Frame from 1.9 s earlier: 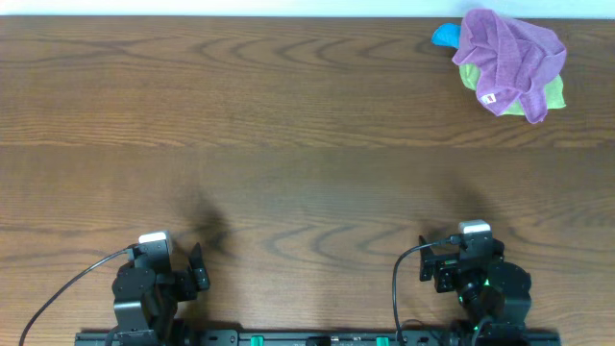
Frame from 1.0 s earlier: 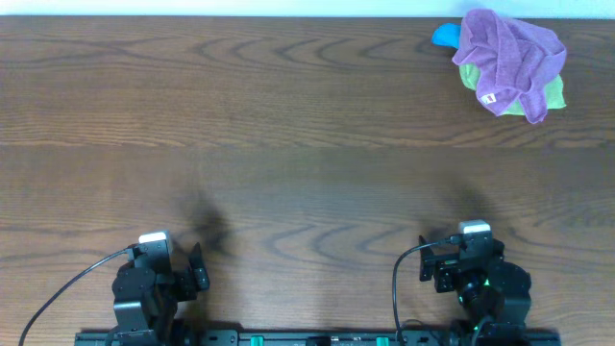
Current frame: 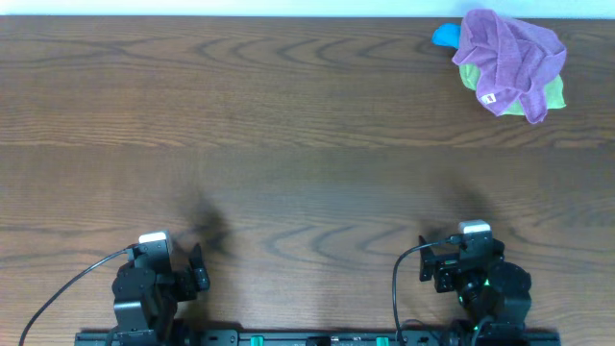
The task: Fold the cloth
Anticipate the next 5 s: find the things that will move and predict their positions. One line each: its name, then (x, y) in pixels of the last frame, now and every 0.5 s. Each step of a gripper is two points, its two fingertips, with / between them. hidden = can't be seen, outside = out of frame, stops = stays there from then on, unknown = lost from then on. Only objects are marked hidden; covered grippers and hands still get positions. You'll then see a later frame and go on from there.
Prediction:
purple cloth: (512, 50) (512, 50) (512, 50) (512, 50) (512, 50) (512, 50) (512, 50) (512, 50) (512, 50) (512, 53) (494, 69)
robot's right gripper: (421, 238)/(470, 231) (422, 235)/(471, 228) (433, 209)/(487, 202) (447, 152)/(504, 146) (451, 113)/(507, 110) (470, 84)/(524, 87) (501, 72)/(545, 84) (514, 64)/(549, 77) (518, 63)/(542, 73) (533, 80)/(533, 80) (540, 67)/(540, 67)

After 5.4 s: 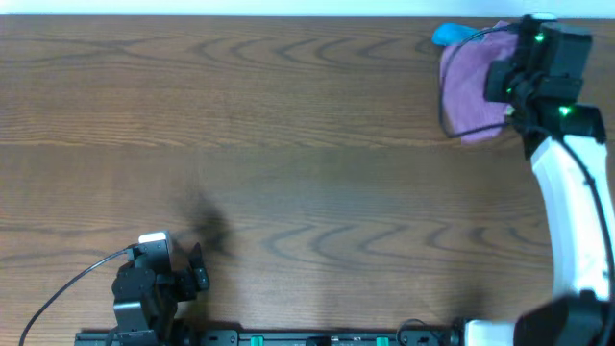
purple cloth: (480, 83) (407, 136) (332, 173) (306, 168) (309, 154) (309, 154) (309, 154) (309, 154) (309, 154) (311, 153) (313, 147)
robot's left gripper: (151, 253)/(198, 247) (151, 253)/(198, 247) (150, 253)/(198, 247) (155, 252)/(202, 247) (172, 249)/(216, 246) (192, 252)/(229, 241) (223, 232)/(250, 207) (258, 217)/(281, 190) (280, 224)/(302, 196) (292, 222)/(308, 200) (307, 202)/(308, 201)
robot's right gripper: (501, 66)/(501, 66) (392, 119)/(392, 119) (322, 162)/(322, 162) (355, 102)/(404, 85) (362, 131)/(412, 117) (370, 144)/(414, 140) (367, 142)/(410, 137) (367, 142)/(409, 137) (367, 142)/(409, 137) (367, 142)/(409, 137) (368, 146)/(410, 142)

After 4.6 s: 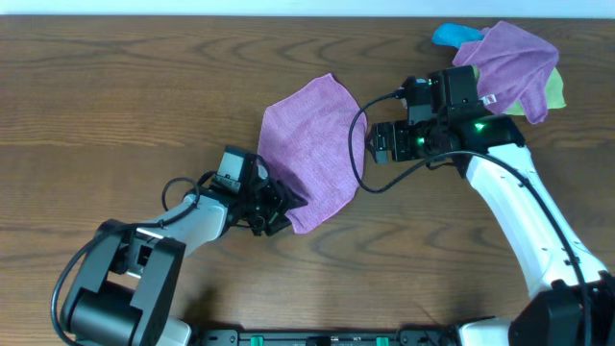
purple cloth: (311, 153) (314, 146) (303, 139) (295, 137) (295, 137) (295, 137) (295, 136) (305, 135) (294, 154) (291, 159) (291, 160)
robot's left gripper: (295, 219)/(306, 204) (302, 197)/(302, 196) (249, 167)/(249, 167) (236, 152)/(236, 151) (235, 150)/(235, 150) (235, 150)/(235, 150) (235, 150)/(236, 150) (228, 134)/(228, 134) (228, 133)/(228, 133) (230, 141)/(230, 141) (230, 146)/(230, 145)
robot's right gripper: (367, 142)/(409, 137) (368, 150)/(411, 146) (359, 177)/(397, 177) (340, 172)/(370, 175) (338, 158)/(359, 164) (337, 147)/(351, 152) (345, 147)/(345, 147) (362, 130)/(362, 130) (384, 132)/(399, 141) (341, 179)/(359, 186) (328, 184)/(343, 190)

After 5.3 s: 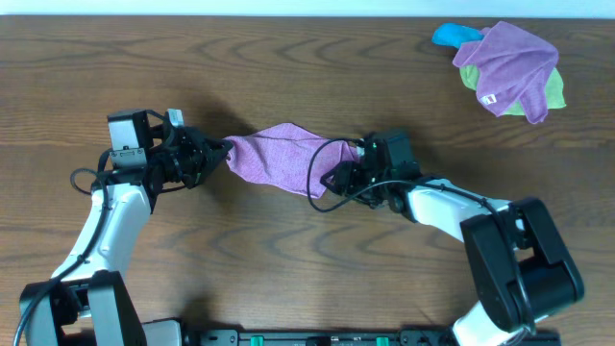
purple cloth: (291, 160) (291, 160) (292, 159) (294, 153) (300, 125) (309, 89) (316, 81) (320, 134) (320, 157) (320, 181) (322, 186)
robot's left gripper: (230, 146)/(230, 145) (230, 146)/(230, 145) (230, 146)/(230, 145) (231, 142)/(231, 142) (234, 109)/(234, 109) (239, 61)/(239, 60) (248, 73)/(248, 73) (256, 138)/(256, 138) (252, 180)/(252, 180) (251, 216)/(252, 215) (255, 218)/(256, 217)
robot's right gripper: (320, 180)/(335, 187) (306, 186)/(317, 191) (312, 186)/(312, 186) (332, 163)/(332, 163) (360, 120)/(360, 120) (370, 65)/(370, 65) (383, 78)/(383, 78) (385, 141)/(385, 141) (388, 172)/(388, 172) (389, 207)/(389, 207) (387, 209)/(387, 209)

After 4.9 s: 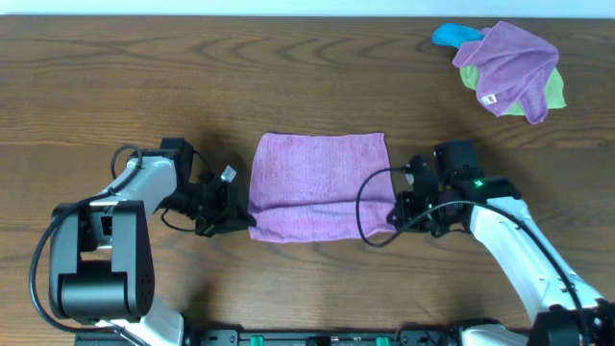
purple cloth: (322, 188) (323, 176) (324, 163) (323, 157) stops
robot's left gripper: (254, 224)/(255, 223) (255, 179)/(256, 178) (264, 148)/(265, 147) (259, 139)/(259, 138) (262, 142)/(263, 141) (252, 146)/(264, 132) (260, 121)/(260, 121) (274, 146)/(275, 145) (269, 153)/(269, 153) stops
robot's right gripper: (389, 219)/(389, 219) (387, 171)/(387, 171) (386, 154)/(386, 154) (388, 145)/(388, 145) (385, 148)/(392, 149) (375, 149)/(399, 153) (376, 154)/(410, 167) (369, 171)/(398, 191) (372, 177)/(396, 198) (370, 157)/(389, 175) (367, 146)/(381, 159)

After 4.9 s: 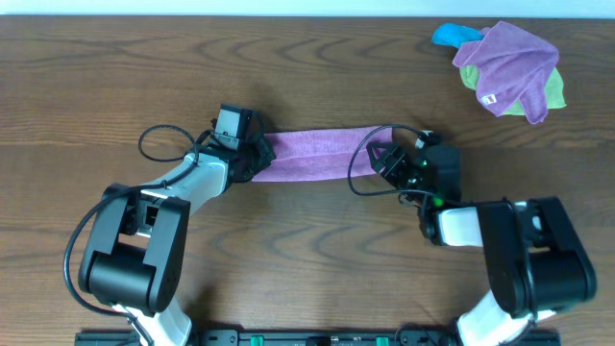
purple cloth: (322, 155) (320, 155) (318, 157) (311, 160) (295, 159) (285, 162) (273, 156) (270, 161) (269, 164) stops
robot's left gripper: (268, 156)/(269, 156) (268, 158)/(268, 158) (268, 159)/(268, 158) (269, 159)/(270, 159) (270, 159)/(270, 159) (261, 158)/(261, 158) (255, 164)/(255, 164) (249, 161)/(250, 161) (227, 149)/(228, 149) (224, 154)/(225, 154) (212, 148)/(212, 147)
robot's right gripper: (369, 147)/(384, 161) (375, 154)/(375, 154) (371, 151)/(371, 151) (351, 144)/(351, 144) (315, 133)/(315, 133) (299, 150)/(299, 150) (282, 126)/(282, 126) (269, 146)/(269, 146) (267, 148)/(267, 148) (256, 161)/(261, 159) (240, 169)/(253, 164)

